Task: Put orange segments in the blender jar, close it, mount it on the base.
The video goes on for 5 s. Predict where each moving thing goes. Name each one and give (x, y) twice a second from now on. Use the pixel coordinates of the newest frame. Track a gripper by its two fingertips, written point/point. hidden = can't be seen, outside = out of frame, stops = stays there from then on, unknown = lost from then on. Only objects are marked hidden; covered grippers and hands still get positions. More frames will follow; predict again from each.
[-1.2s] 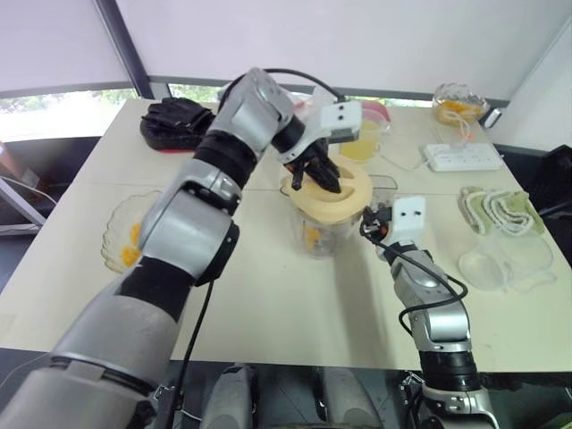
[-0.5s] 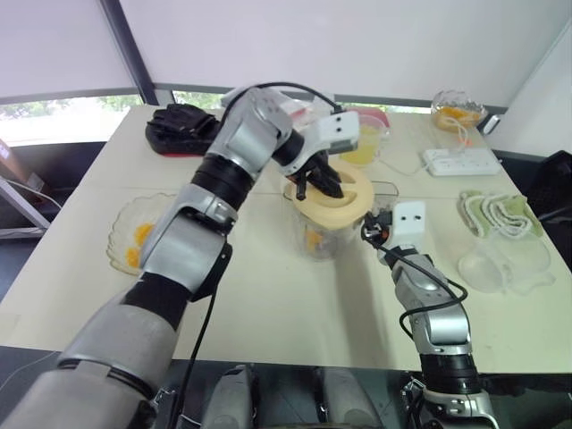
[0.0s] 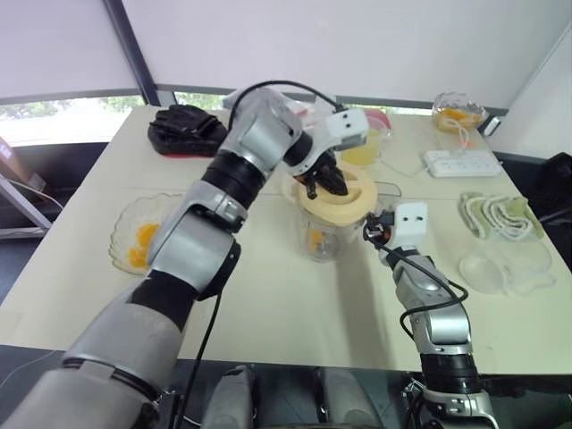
yellow blender lid: (336, 192) (333, 192) (329, 188) (326, 184) (326, 187) (332, 185) (357, 160) (396, 98) (395, 1) (360, 14) (337, 20)
clear blender jar: (333, 220) (331, 220) (327, 217) (325, 214) (325, 214) (331, 212) (356, 192) (386, 139) (374, 43) (347, 65) (328, 72)
left gripper: (347, 194)/(343, 180) (345, 202)/(339, 174) (337, 193)/(332, 159) (336, 176)/(328, 141) (337, 146)/(318, 125) (270, 175)/(254, 146) (252, 158)/(222, 143) (262, 194)/(228, 185) (263, 211)/(221, 202) (252, 212)/(209, 206) (250, 214)/(206, 208)
right gripper: (376, 209)/(387, 206) (374, 210)/(385, 207) (371, 206)/(382, 203) (368, 203)/(380, 200) (368, 202)/(379, 199) (375, 198)/(387, 196) (402, 178)/(414, 175) (437, 131)/(450, 126) (432, 20)/(443, 16) (389, 65)/(399, 63) (370, 72)/(381, 69)

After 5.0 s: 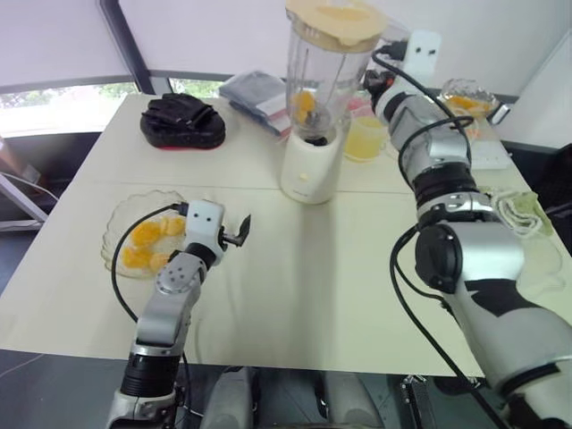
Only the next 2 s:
yellow blender lid: (337, 20) (335, 24) (335, 34) (337, 46) (325, 43)
clear blender jar: (328, 72) (328, 78) (329, 84) (332, 93) (324, 90)
left gripper: (250, 214)/(206, 208) (252, 216)/(209, 208) (255, 217)/(212, 209) (258, 222)/(215, 211) (259, 223)/(216, 212)
right gripper: (370, 72)/(381, 69) (369, 73)/(380, 70) (370, 81)/(381, 79) (371, 91)/(383, 88) (353, 105)/(398, 92)

